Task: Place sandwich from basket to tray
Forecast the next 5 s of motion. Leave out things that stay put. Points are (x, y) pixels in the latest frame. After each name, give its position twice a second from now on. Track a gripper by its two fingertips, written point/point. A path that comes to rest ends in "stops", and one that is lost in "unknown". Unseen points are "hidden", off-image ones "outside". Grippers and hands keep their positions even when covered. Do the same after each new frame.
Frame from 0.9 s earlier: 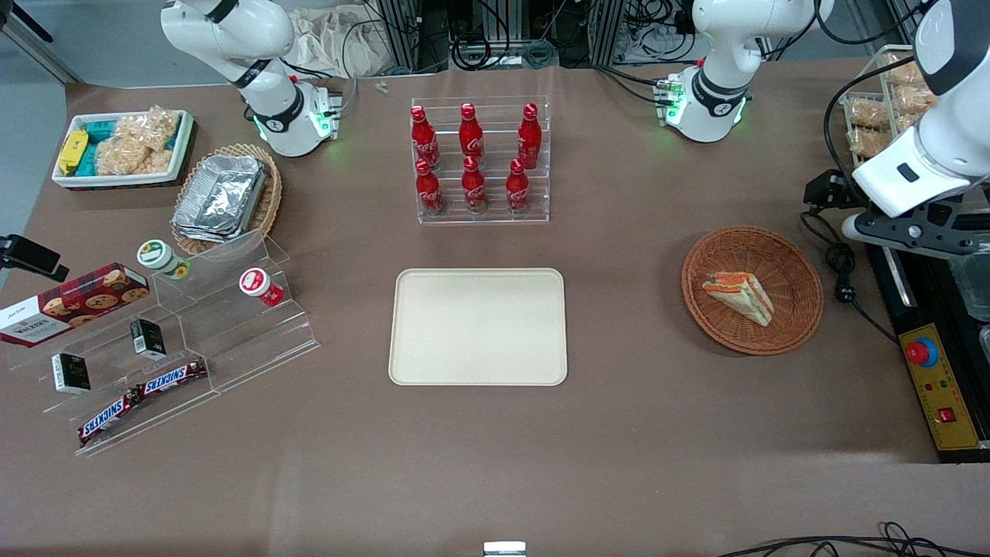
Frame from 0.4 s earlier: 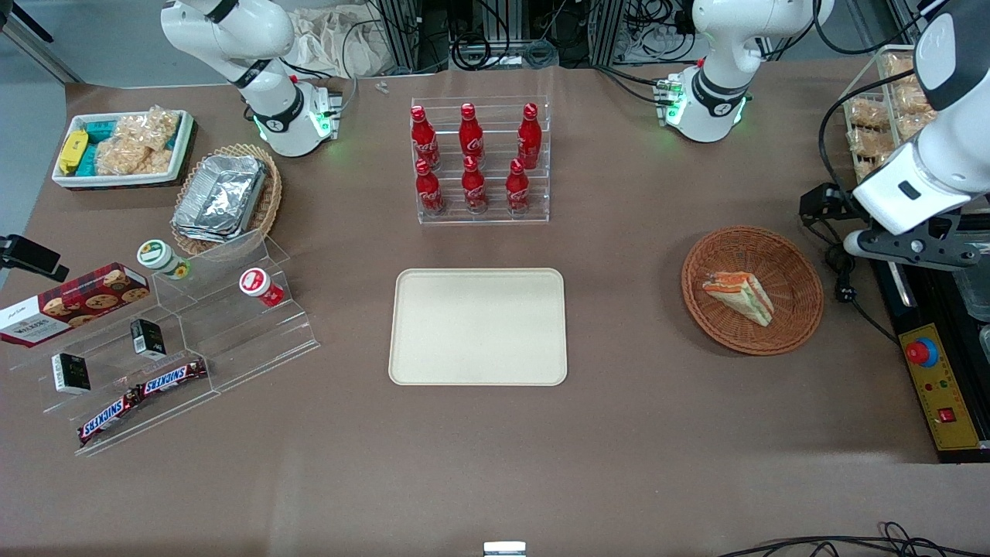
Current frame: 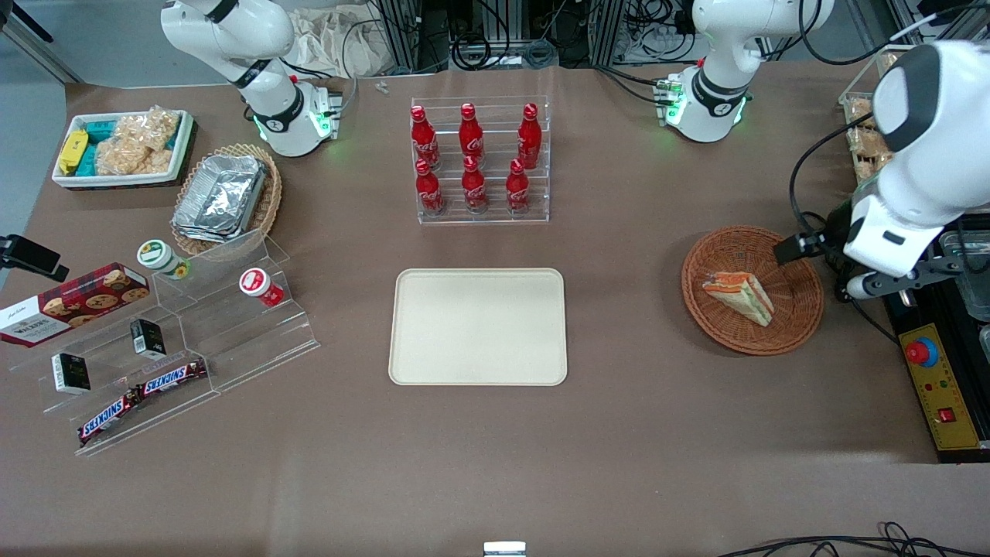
wrapped triangular sandwich: (741, 296) (741, 296) (741, 296) (741, 296) (741, 296) (741, 296) (739, 298) (747, 297) (737, 292) (662, 280) (589, 271)
gripper: (780, 273)/(831, 258) (758, 311)/(777, 273) (747, 328)/(756, 288) (748, 323)/(756, 283) (759, 318)/(767, 276) (745, 316)/(755, 276) (746, 316)/(752, 285) (754, 309)/(757, 296) (773, 299)/(777, 290) (718, 271)/(728, 266) (584, 249)/(594, 248)

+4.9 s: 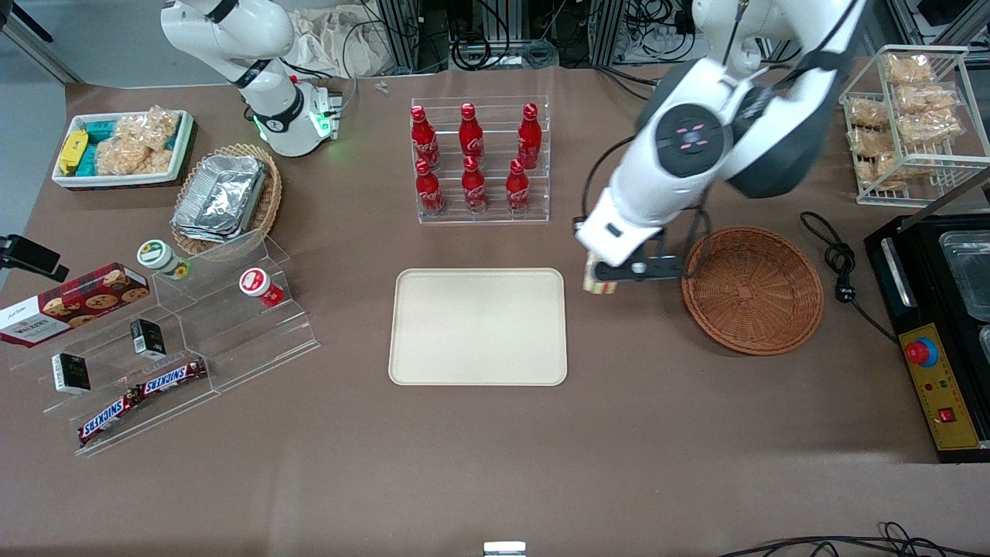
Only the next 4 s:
wrapped triangular sandwich: (599, 269) (548, 283) (536, 301) (529, 316) (526, 323) stops
gripper: (599, 248)/(609, 247) (541, 268)/(550, 267) (528, 289)/(537, 288) (522, 314)/(530, 314) (515, 320)/(537, 318) (525, 313)/(571, 305) (608, 290)/(662, 281) (713, 263)/(772, 258) (800, 243)/(860, 247)

